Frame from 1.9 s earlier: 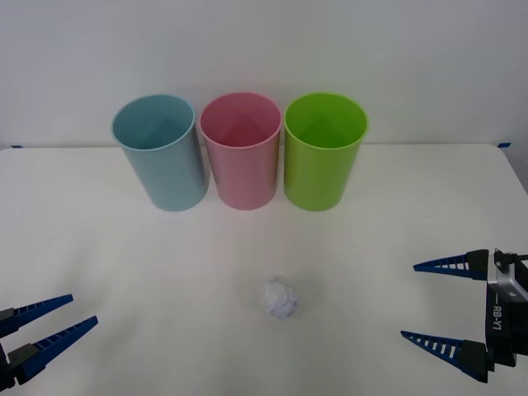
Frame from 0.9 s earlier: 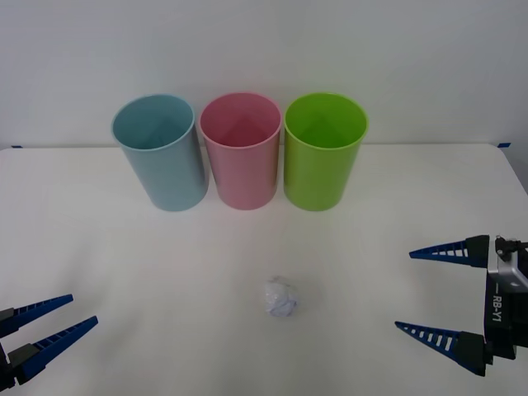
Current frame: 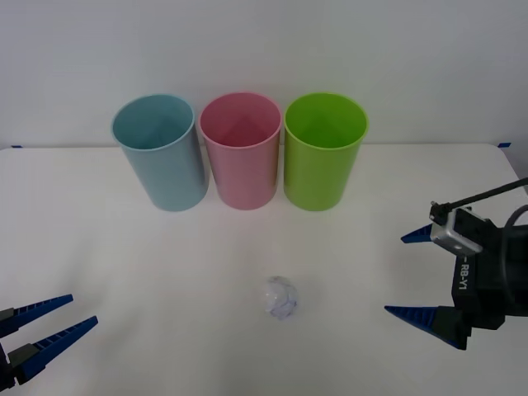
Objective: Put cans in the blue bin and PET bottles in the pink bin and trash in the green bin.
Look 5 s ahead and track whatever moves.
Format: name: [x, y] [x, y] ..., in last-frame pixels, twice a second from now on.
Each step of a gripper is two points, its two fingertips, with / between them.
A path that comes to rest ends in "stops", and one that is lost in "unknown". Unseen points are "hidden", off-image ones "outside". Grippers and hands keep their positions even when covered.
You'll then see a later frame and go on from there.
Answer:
robot's right gripper: [394, 309]/[409, 245] [356, 302]/[369, 245] [321, 298]/[334, 246] [304, 310]/[317, 258] [287, 311]/[302, 261] [276, 317]/[291, 268] [266, 321]/[282, 272] [262, 318]/[278, 272] [261, 321]/[277, 274] [263, 317]/[277, 277] [272, 299]/[275, 289]

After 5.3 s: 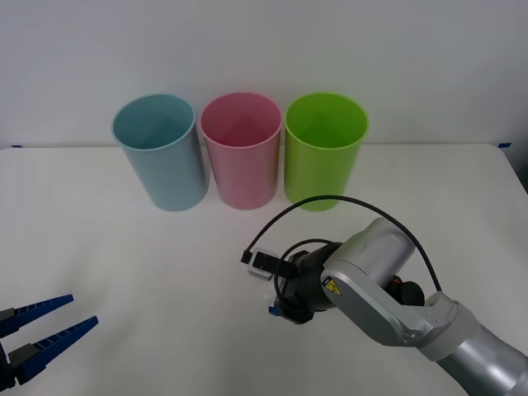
crumpled white paper ball: [280, 297] [295, 286] [319, 276] [336, 217] [354, 159] [369, 102] [351, 72] [334, 76] [328, 84] [327, 90] [326, 96]
robot's right gripper: [272, 299]/[275, 289] [285, 286]/[289, 276] [307, 277]/[312, 268] [326, 233]/[332, 225] [341, 167]/[348, 159] [351, 98]/[358, 93] [328, 70]/[337, 66] [318, 73]/[327, 70] [314, 88]/[323, 85] [313, 96]/[322, 92] [315, 99]/[324, 95]

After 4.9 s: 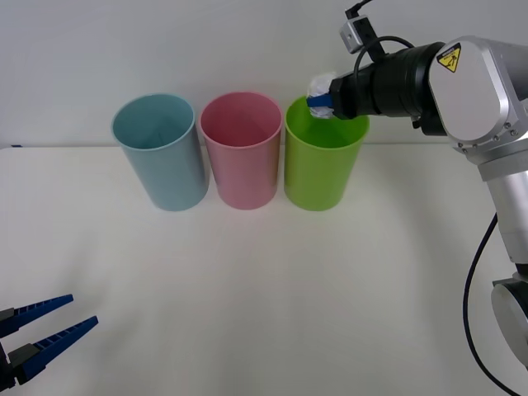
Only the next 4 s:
robot's right gripper: [314, 98]/[323, 94] [317, 101]/[325, 97] [310, 106]/[332, 94] [302, 110]/[340, 88] [299, 80]/[339, 57] [329, 101]/[367, 73] [365, 194]/[391, 152] [381, 260]/[399, 207] [385, 274]/[398, 220]

